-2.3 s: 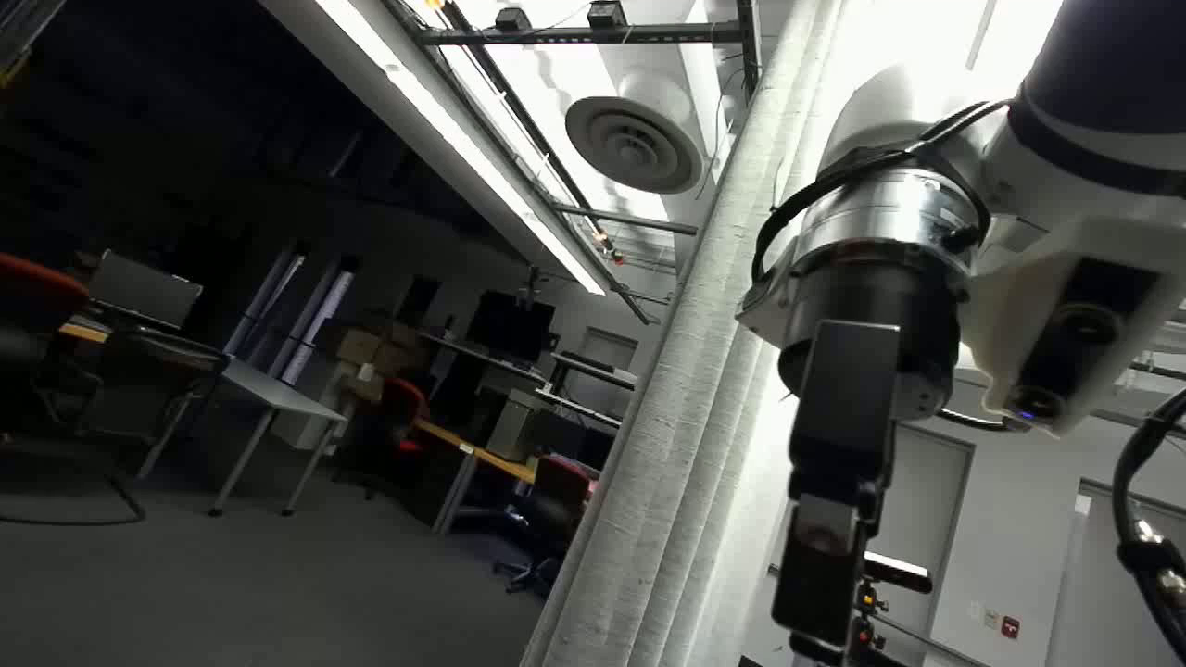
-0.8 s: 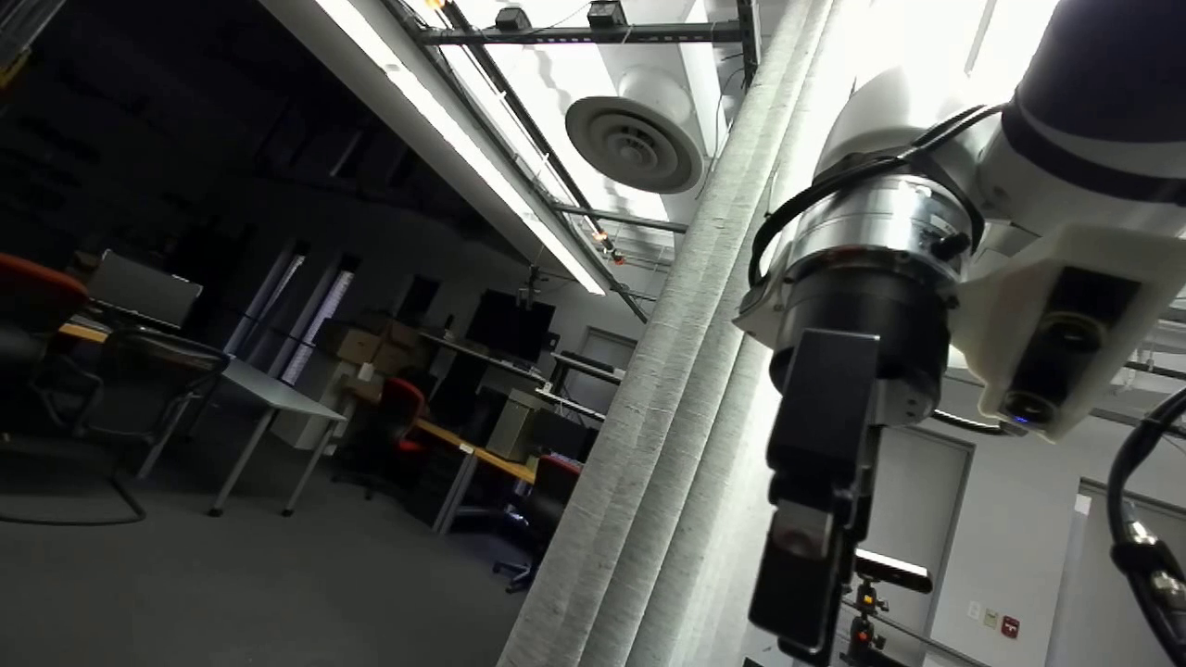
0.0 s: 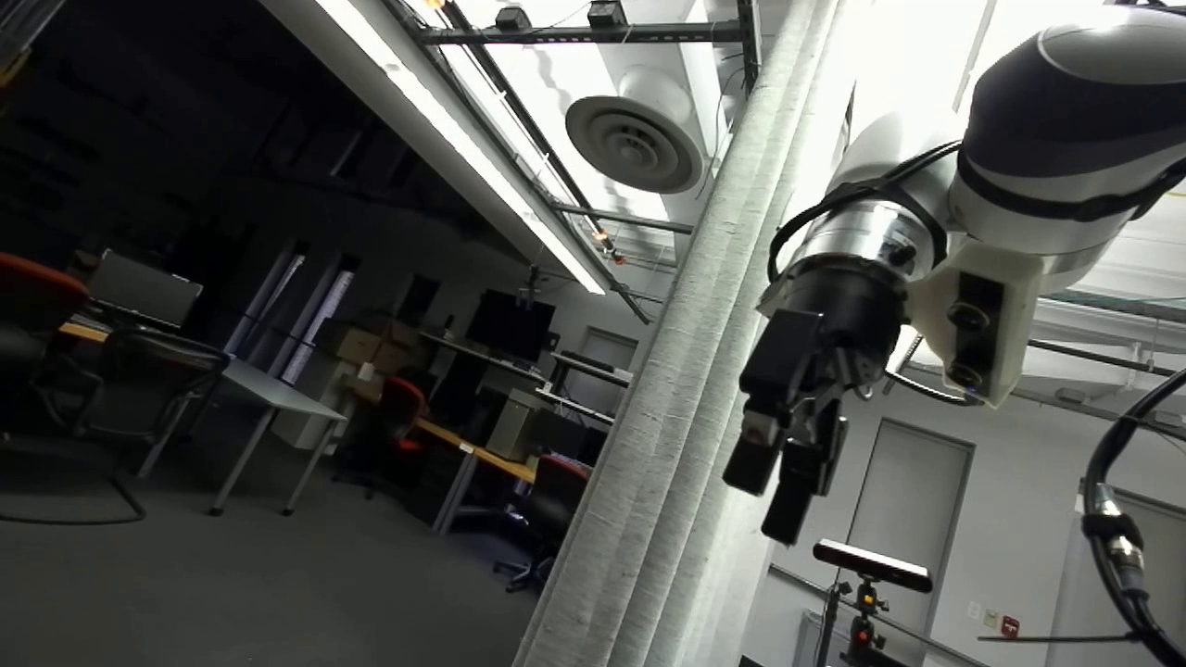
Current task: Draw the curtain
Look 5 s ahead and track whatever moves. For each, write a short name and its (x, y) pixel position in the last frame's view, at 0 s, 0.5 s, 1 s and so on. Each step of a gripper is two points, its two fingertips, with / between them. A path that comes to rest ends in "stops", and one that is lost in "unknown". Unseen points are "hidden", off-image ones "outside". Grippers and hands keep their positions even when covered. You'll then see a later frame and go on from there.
gripper: (774, 539)/(740, 496) (774, 541)/(739, 497) (781, 507)/(740, 462) (800, 445)/(758, 408) (802, 414)/(761, 377) (797, 414)/(755, 380) (795, 390)/(753, 361) (756, 345)/(720, 319) (733, 301)/(704, 275) (728, 248)/(699, 221) (712, 255)/(689, 235)

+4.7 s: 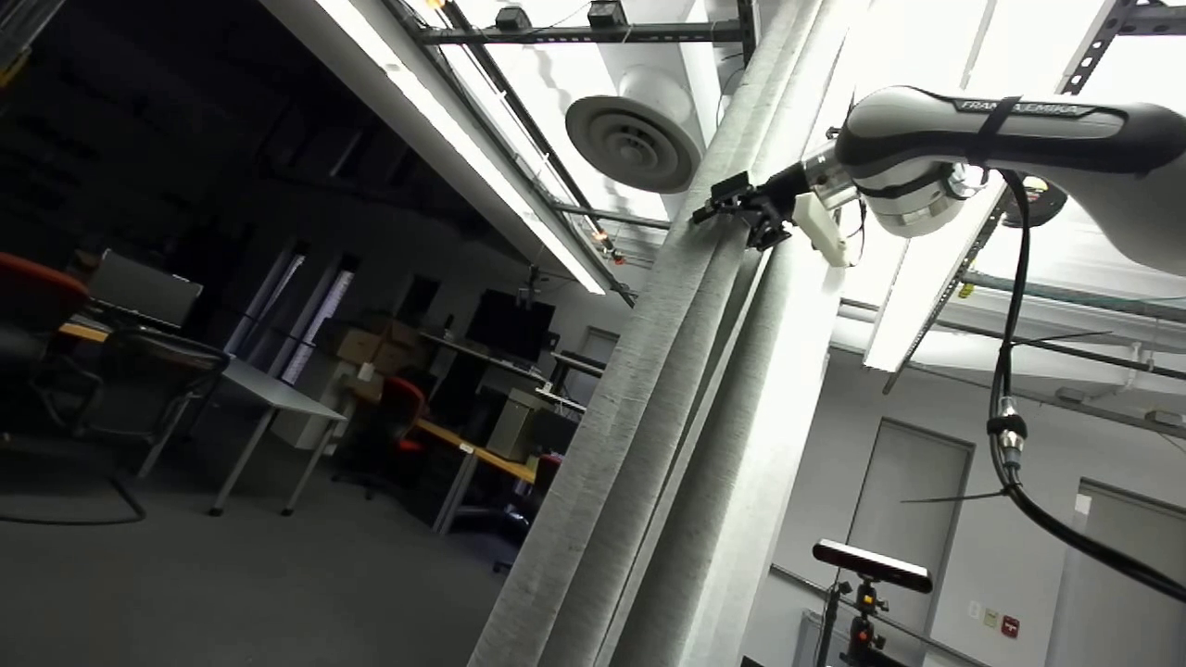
light grey curtain: (699, 354) (697, 354) (667, 359) (634, 365) (603, 369) (582, 358) (561, 348) (546, 345) (524, 343) (512, 341) (510, 341)
gripper: (724, 249)/(695, 222) (706, 254)/(689, 238) (679, 235)/(678, 233) (636, 159)/(635, 158) (613, 53)/(611, 50) outside outside outside outside outside outside

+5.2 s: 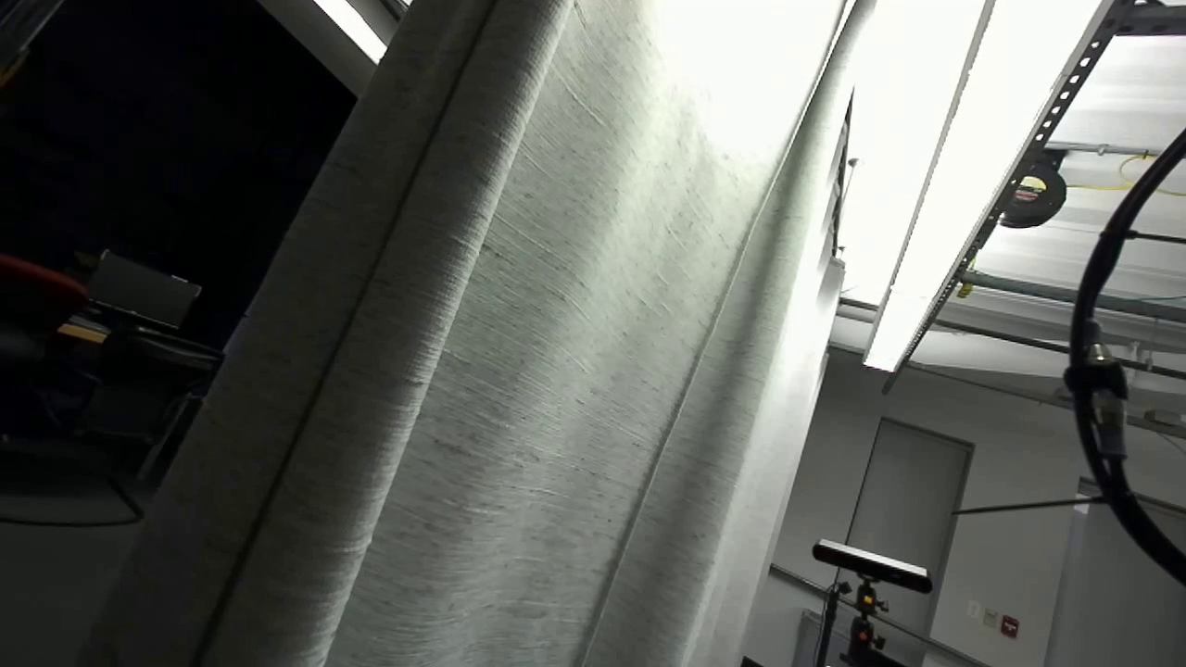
light grey curtain: (510, 341) (485, 337) (448, 331) (418, 324) (407, 320) (404, 319) (408, 319) (403, 319) (400, 319) (393, 319) (387, 319)

